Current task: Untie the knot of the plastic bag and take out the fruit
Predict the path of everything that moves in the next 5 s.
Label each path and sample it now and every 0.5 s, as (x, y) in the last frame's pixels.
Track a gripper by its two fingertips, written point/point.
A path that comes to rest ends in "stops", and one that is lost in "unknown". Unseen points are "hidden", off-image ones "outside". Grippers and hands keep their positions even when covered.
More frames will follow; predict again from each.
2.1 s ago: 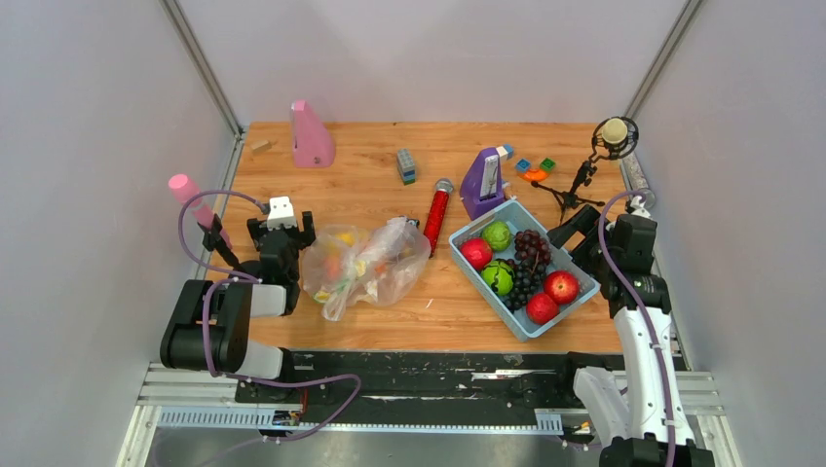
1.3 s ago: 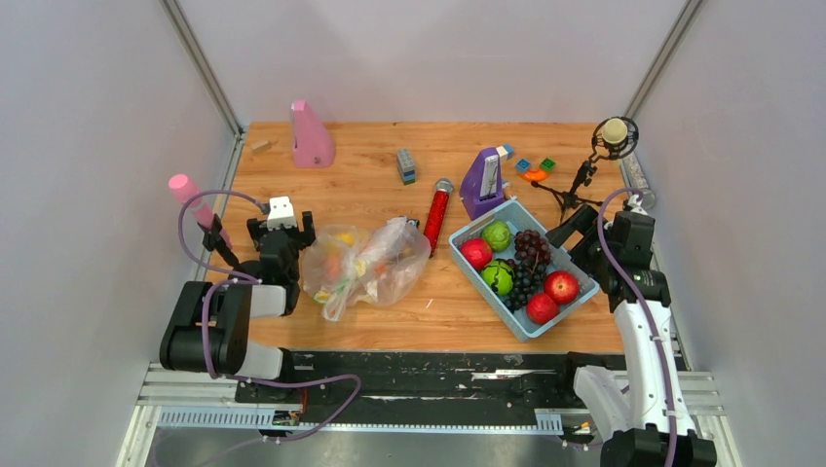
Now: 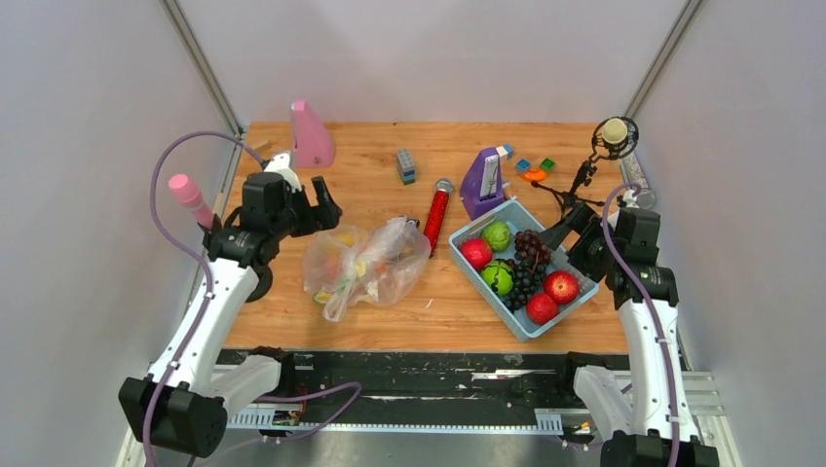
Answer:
clear plastic bag of fruit: (365, 266) (366, 266) (367, 267) (370, 269) (374, 276) (376, 282) (376, 285) (379, 285) stops
robot's left gripper: (307, 218)/(340, 212) (330, 247)/(365, 245) (339, 250)/(362, 250) (347, 245)/(347, 245) (360, 250)/(360, 250) (366, 253)/(366, 253) (363, 258)/(363, 258) (337, 258)/(337, 258) (313, 262)/(313, 262) (311, 260)/(311, 260) (324, 257)/(324, 257)
robot's right gripper: (539, 235)/(568, 257) (534, 240)/(561, 260) (534, 242)/(561, 262) (530, 243)/(557, 261) (446, 259)/(478, 263) (390, 256)/(425, 265) (390, 272)/(400, 274) (415, 264)/(416, 264) (448, 262)/(448, 263) (460, 259)/(475, 267) (408, 266)/(437, 250)

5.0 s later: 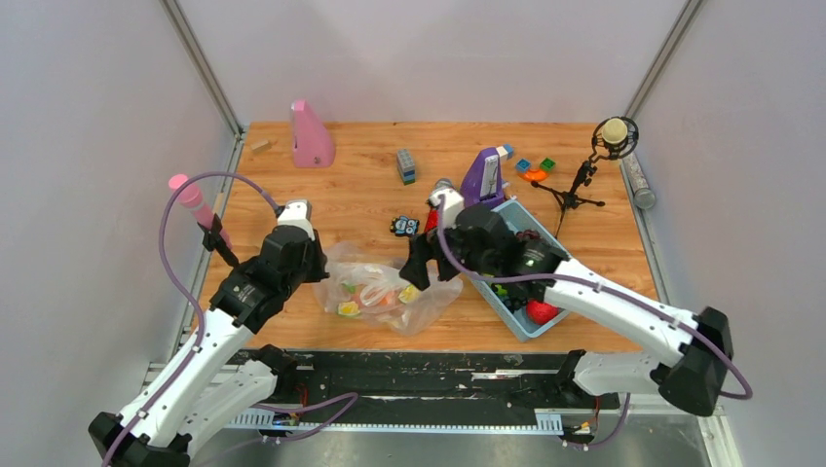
robot's left gripper: (324, 257)/(324, 257) (321, 259)/(321, 259) (315, 259)/(315, 259) (315, 231)/(348, 240) (366, 253)/(383, 272) (371, 265)/(375, 269) (345, 249)/(345, 249) (337, 249)/(337, 249) (342, 248)/(342, 248) (343, 248)/(343, 248) (330, 242)/(350, 250)
robot's right gripper: (402, 272)/(431, 254) (406, 277)/(430, 264) (422, 273)/(423, 272) (421, 274)/(422, 273) (419, 275)/(420, 274) (419, 274)/(420, 273) (433, 262)/(434, 261) (429, 260)/(454, 257) (406, 267)/(429, 241) (391, 257)/(399, 241) (397, 243)/(398, 242)

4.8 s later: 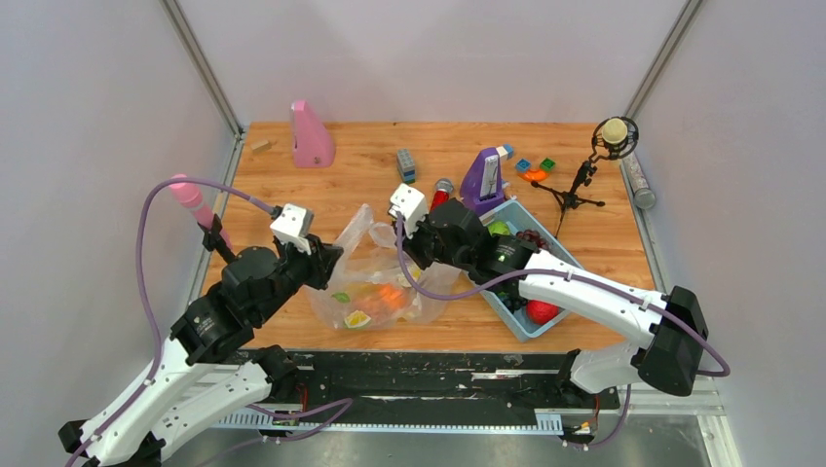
clear plastic bag of fruit: (381, 277) (378, 279) (379, 278) (376, 270) (362, 250) (364, 260) (357, 257) (365, 256) (374, 259) stops
robot's left gripper: (337, 246)/(343, 248) (332, 228)/(364, 246) (350, 238)/(372, 254) (332, 211)/(332, 211) (301, 168)/(301, 168) (322, 176)/(322, 176) (346, 146)/(346, 146) (368, 155)/(368, 155) (370, 156)/(370, 156) (370, 159)/(370, 159) (364, 164)/(364, 164)
robot's right gripper: (397, 243)/(398, 242) (394, 242)/(395, 241) (395, 239)/(396, 238) (403, 203)/(404, 203) (422, 181)/(423, 181) (420, 241)/(421, 240) (397, 260)/(415, 241) (413, 213)/(449, 190) (385, 239)/(415, 219) (382, 245)/(404, 231) (394, 240)/(395, 240)

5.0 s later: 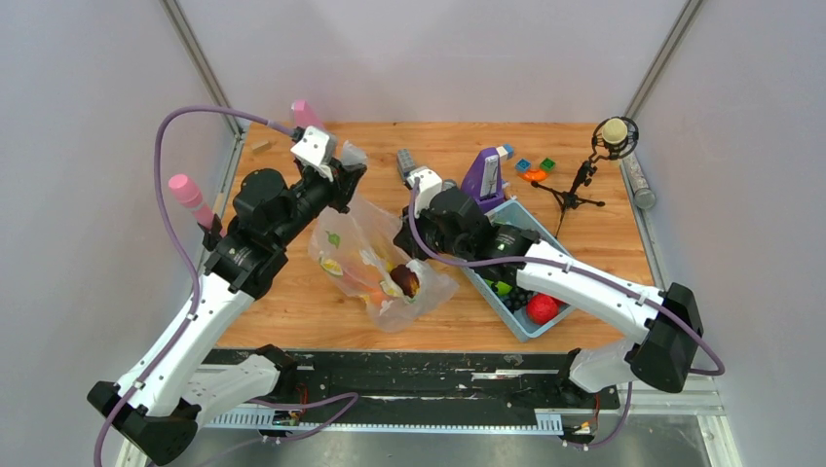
clear plastic bag of fruit: (376, 262) (385, 263) (384, 260) (383, 259) (388, 260) (390, 260) (387, 252) (385, 245) (384, 245) (388, 242) (387, 251)
robot's left gripper: (361, 163)/(364, 165) (327, 176)/(365, 185) (317, 218)/(353, 221) (335, 239)/(363, 240) (335, 247)/(335, 247) (317, 242)/(317, 242) (298, 236)/(298, 236) (284, 237)/(284, 237) (278, 235)/(278, 235) (283, 234)/(283, 234) (311, 231)/(311, 231)
robot's right gripper: (396, 239)/(397, 239) (403, 223)/(404, 223) (403, 221)/(404, 221) (402, 221)/(404, 221) (421, 221)/(422, 221) (446, 213)/(447, 213) (462, 205)/(464, 204) (476, 198)/(478, 196) (481, 198)/(484, 195) (482, 201)/(494, 194) (446, 198)/(475, 179)

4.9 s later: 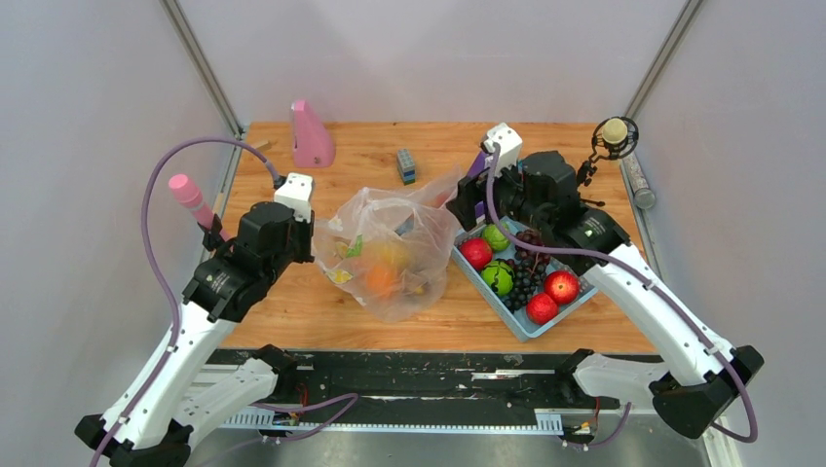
clear plastic bag of fruit: (387, 250) (386, 253) (386, 253) (383, 255) (376, 259) (369, 256) (368, 257) (368, 258) (372, 261) stops
robot's left gripper: (309, 231)/(309, 231) (314, 232)/(314, 232) (315, 232)/(315, 232) (315, 238)/(315, 238) (312, 241)/(312, 241) (296, 249)/(297, 249) (281, 254)/(301, 249) (284, 254)/(313, 250) (318, 247)/(318, 247) (327, 246)/(327, 246) (336, 244)/(336, 244)
robot's right gripper: (449, 203)/(478, 184) (409, 184)/(435, 170) (393, 213)/(408, 200) (389, 252)/(390, 250) (400, 319)/(401, 317) (422, 311)/(424, 310) (412, 315)/(433, 298) (394, 299)/(413, 273) (379, 265)/(396, 238) (357, 262)/(369, 240) (362, 244)/(362, 243)

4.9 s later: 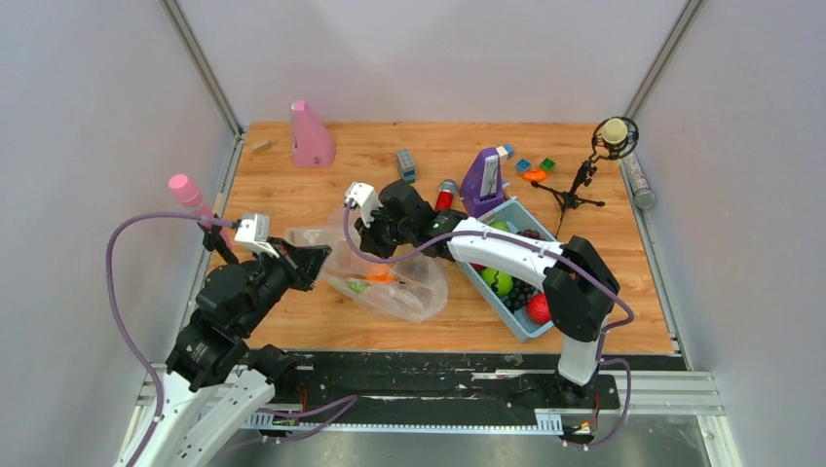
clear plastic bag of fruit: (374, 263) (387, 250) (390, 242) (391, 236) (382, 237) (378, 241) (378, 243) (377, 247) (375, 252) (370, 258) (369, 258)
robot's left gripper: (330, 246)/(330, 246) (366, 239)/(366, 239) (377, 271)/(377, 271) (366, 295)/(366, 295) (359, 295)/(359, 295) (353, 261)/(353, 261) (368, 246)/(368, 246) (365, 241)/(365, 241) (366, 281)/(366, 281) (360, 291)/(360, 291) (361, 292)/(361, 292)
robot's right gripper: (362, 248)/(363, 247) (365, 210)/(366, 210) (372, 195)/(373, 194) (388, 164)/(389, 163) (396, 170)/(413, 154) (413, 192)/(420, 185) (384, 242)/(386, 240) (393, 289)/(395, 288) (399, 311)/(404, 308) (373, 282)/(379, 279) (386, 287)/(390, 286)

